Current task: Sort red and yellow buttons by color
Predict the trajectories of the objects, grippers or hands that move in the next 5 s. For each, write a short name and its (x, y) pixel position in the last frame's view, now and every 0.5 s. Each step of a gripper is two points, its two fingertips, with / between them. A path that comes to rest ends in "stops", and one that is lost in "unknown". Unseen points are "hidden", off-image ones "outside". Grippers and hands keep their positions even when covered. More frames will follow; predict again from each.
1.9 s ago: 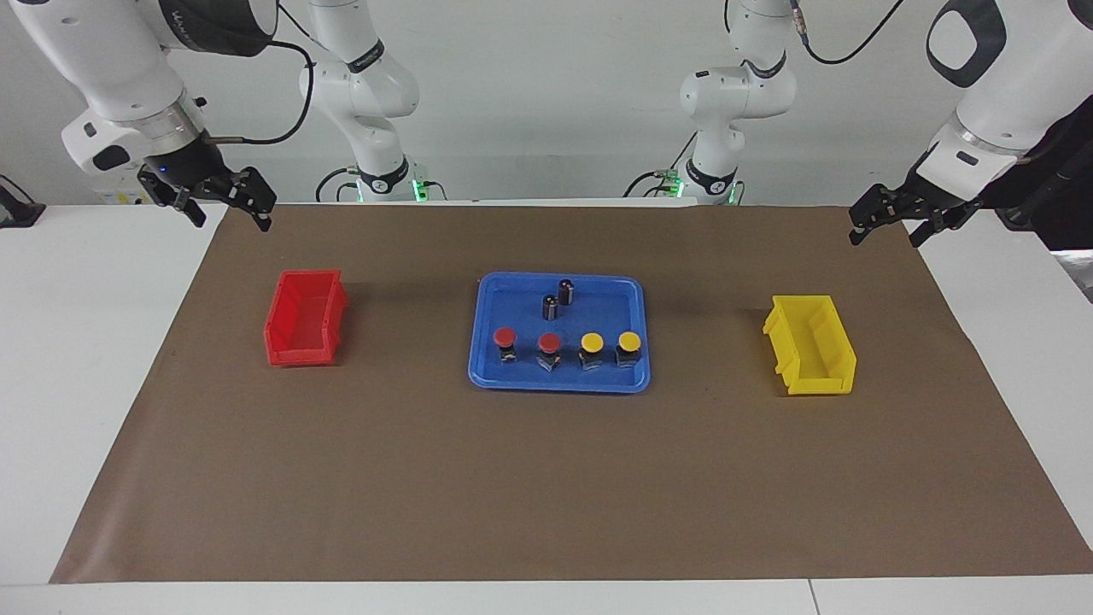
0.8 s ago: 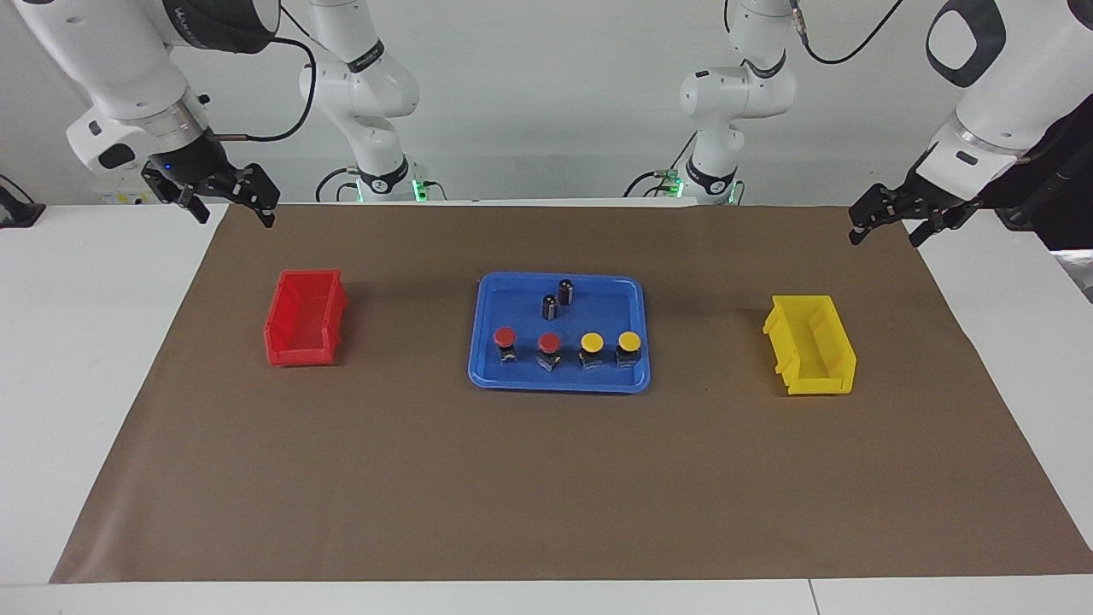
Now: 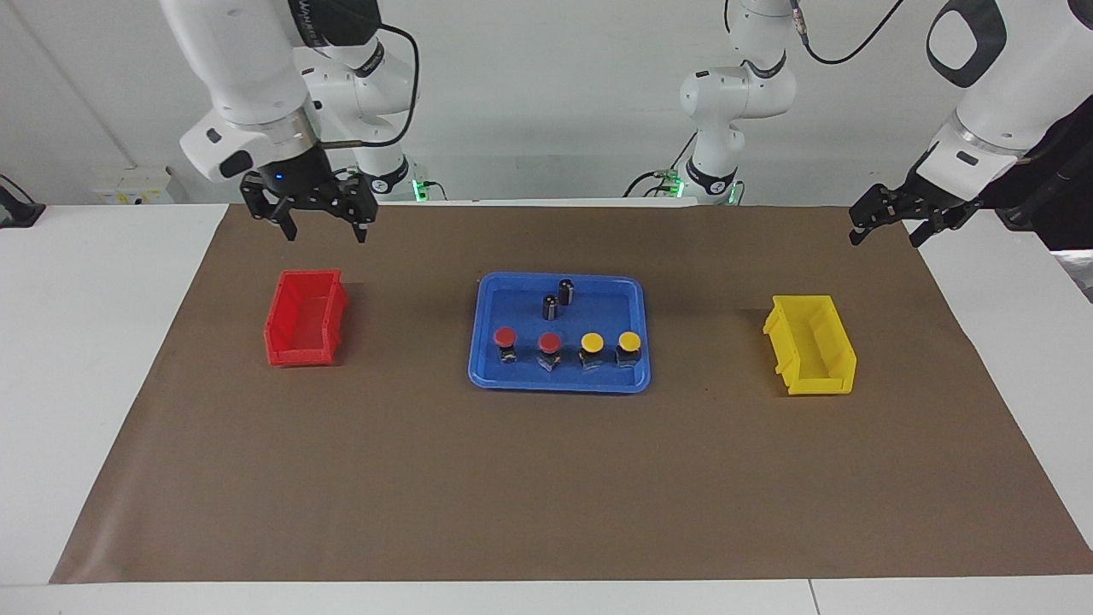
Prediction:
red push button: (506, 345) (506, 345) (506, 345) (506, 345) (506, 345) (499, 347) (416, 329) (321, 302) (297, 298) (307, 304) (309, 304)
yellow push button: (628, 349) (628, 349) (628, 349) (628, 349) (628, 349) (628, 349) (628, 349) (628, 349) (628, 349) (628, 350) (658, 326)
robot's left gripper: (858, 241)/(914, 242) (858, 241)/(914, 242) (858, 241)/(913, 242) (858, 240)/(913, 242) (859, 240)/(914, 241) (866, 240)/(920, 240) (806, 291)/(856, 284) (642, 335)/(679, 324) (606, 343)/(638, 332) (615, 347)/(632, 340) (642, 323)/(660, 316)
robot's right gripper: (304, 238)/(368, 240) (467, 306)/(524, 310) (478, 327)/(527, 330) (480, 335)/(522, 338) (492, 336)/(526, 338) (493, 342)/(513, 343) (422, 327)/(445, 327) (287, 282)/(309, 282) (289, 289)/(308, 290) (302, 296)/(320, 297) (301, 297)/(320, 298)

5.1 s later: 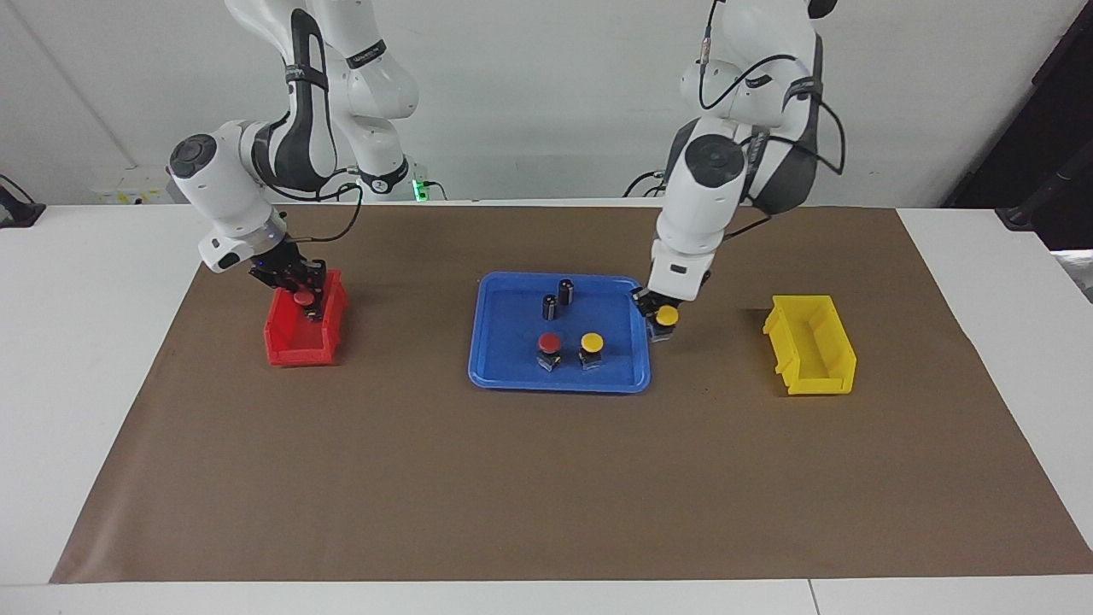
red push button: (548, 350) (548, 350) (548, 350) (548, 350) (548, 350) (548, 350) (548, 350) (548, 350) (542, 348) (487, 343) (327, 320)
yellow push button: (663, 323) (812, 316) (826, 326) (813, 330) stops
robot's left gripper: (655, 318)/(673, 310) (815, 308)/(834, 304) (820, 319)/(838, 316) (802, 323)/(820, 320) (798, 324)/(818, 321) (802, 323)/(828, 319) (845, 261)/(897, 256) (868, 219)/(928, 217) (863, 224)/(922, 223) (802, 275)/(855, 272) (615, 335)/(662, 327)
robot's right gripper: (301, 297)/(320, 298) (298, 297)/(321, 296) (280, 284)/(308, 281) (345, 287)/(399, 280) (495, 340)/(550, 339) (518, 362)/(566, 362) (523, 352)/(569, 352) (524, 350)/(564, 351) (536, 350)/(558, 350) (479, 343)/(503, 344) (307, 315)/(332, 315)

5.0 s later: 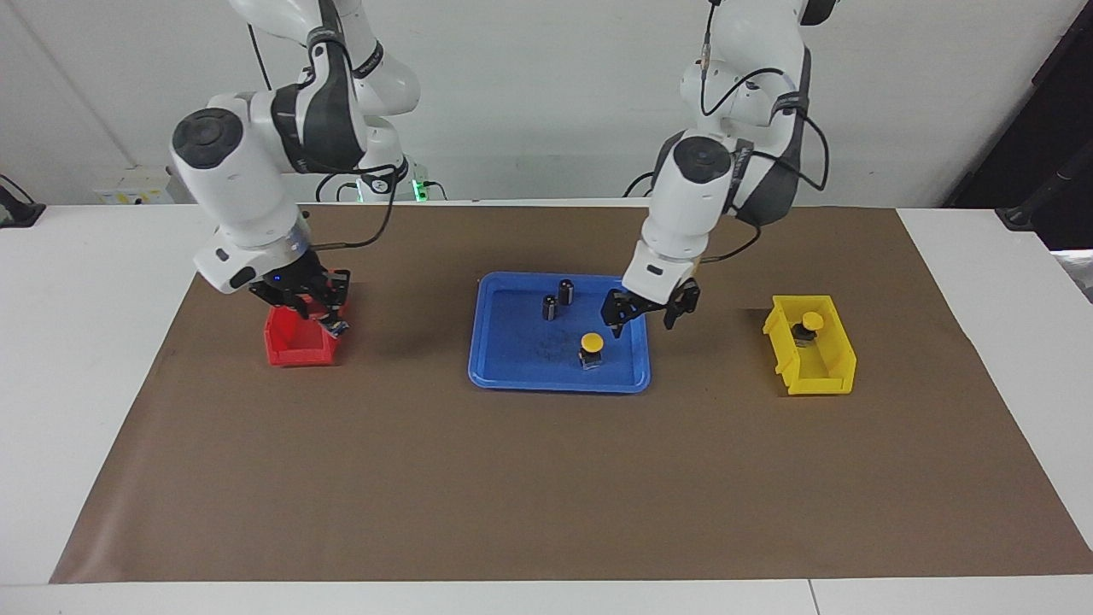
red push button: (328, 319) (295, 324) (298, 327) (304, 329) stops
yellow push button: (591, 350) (591, 350) (591, 350) (597, 346) (717, 340) (841, 337) (848, 346) (839, 351) (831, 357) stops
robot's left gripper: (619, 335)/(666, 327) (572, 348)/(615, 337) (577, 351)/(614, 341) (585, 349)/(604, 344) (713, 334)/(733, 326) (845, 332)/(868, 328) (842, 341)/(864, 339) (827, 345)/(849, 343) (820, 358)/(841, 357) (812, 359)/(847, 356) (830, 333)/(873, 330)
robot's right gripper: (311, 315)/(336, 315) (260, 323)/(284, 320) (279, 324)/(302, 321) (286, 330)/(308, 327) (291, 331)/(316, 328) (264, 315)/(306, 310) (207, 228)/(268, 226) (185, 225)/(246, 226) stops

